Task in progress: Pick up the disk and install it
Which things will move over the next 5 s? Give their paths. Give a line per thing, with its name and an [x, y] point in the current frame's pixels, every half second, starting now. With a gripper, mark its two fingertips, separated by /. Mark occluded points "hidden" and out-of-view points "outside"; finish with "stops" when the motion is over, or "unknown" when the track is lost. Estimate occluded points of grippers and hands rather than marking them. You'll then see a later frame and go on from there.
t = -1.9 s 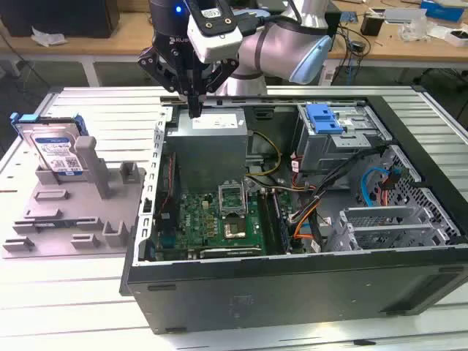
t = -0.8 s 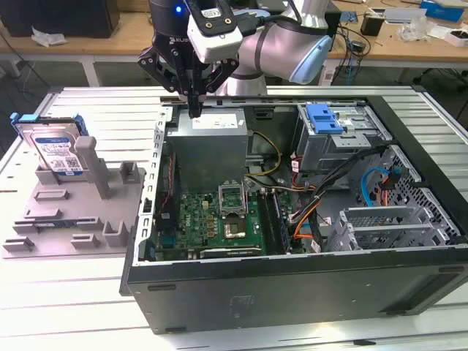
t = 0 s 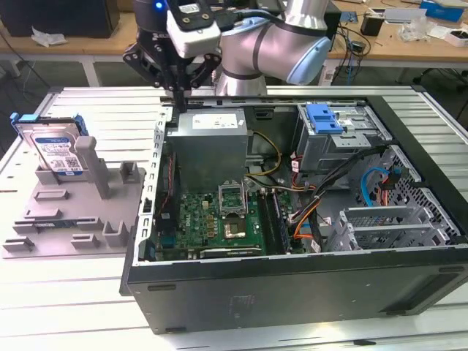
gripper: [186, 114]/[185, 114] [173, 111]/[173, 111] [159, 109]/[158, 109] [134, 108]/[133, 108] [115, 106]/[114, 106] [95, 103]/[95, 103] [82, 99]/[81, 99] [66, 94]/[66, 94] [48, 92]/[48, 92] [42, 92]/[41, 92] [41, 92]/[41, 92]

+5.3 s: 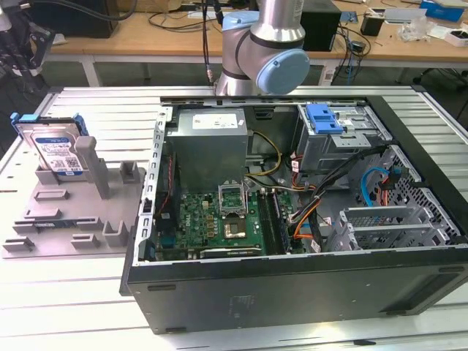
gripper: [41, 92]/[41, 92] [41, 92]/[41, 92] [41, 92]/[41, 92] [41, 92]/[41, 92] [41, 92]/[41, 92] [38, 92]/[37, 92] [36, 92]/[36, 92] [38, 92]/[34, 93] [46, 91]/[24, 95] [45, 91]/[24, 96] [46, 90]/[21, 98]

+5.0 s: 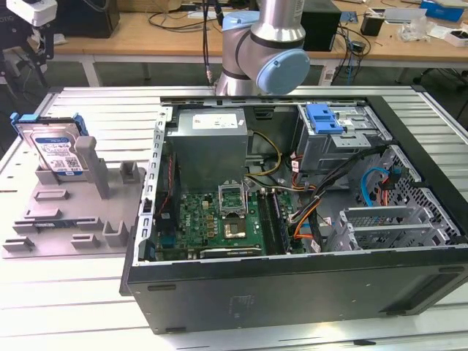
gripper: [46, 90]/[21, 98] [44, 90]/[21, 100] [43, 90]/[22, 102] [42, 91]/[23, 103] [40, 91]/[25, 104] [39, 92]/[26, 104] [38, 92]/[27, 105] stops

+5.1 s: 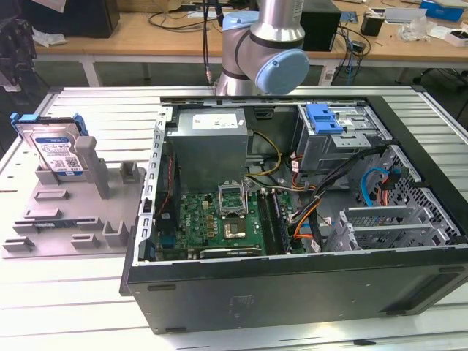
gripper: [36, 95]/[29, 107] [38, 95]/[31, 108] [40, 96]/[33, 109] [39, 99]/[32, 112] [40, 100]/[32, 113] [39, 101]/[31, 114] [37, 101]/[29, 114] [37, 102]/[29, 115] [38, 103]/[29, 117] stops

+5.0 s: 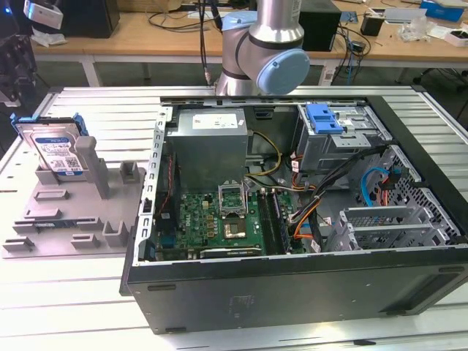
gripper: [38, 107]/[29, 120] [38, 108]/[29, 122] [38, 110]/[29, 123] [38, 111]/[30, 125] [38, 114]/[30, 128] [39, 117]/[31, 131] [41, 119]/[33, 133] [42, 121]/[34, 135] [43, 122]/[36, 136] stops

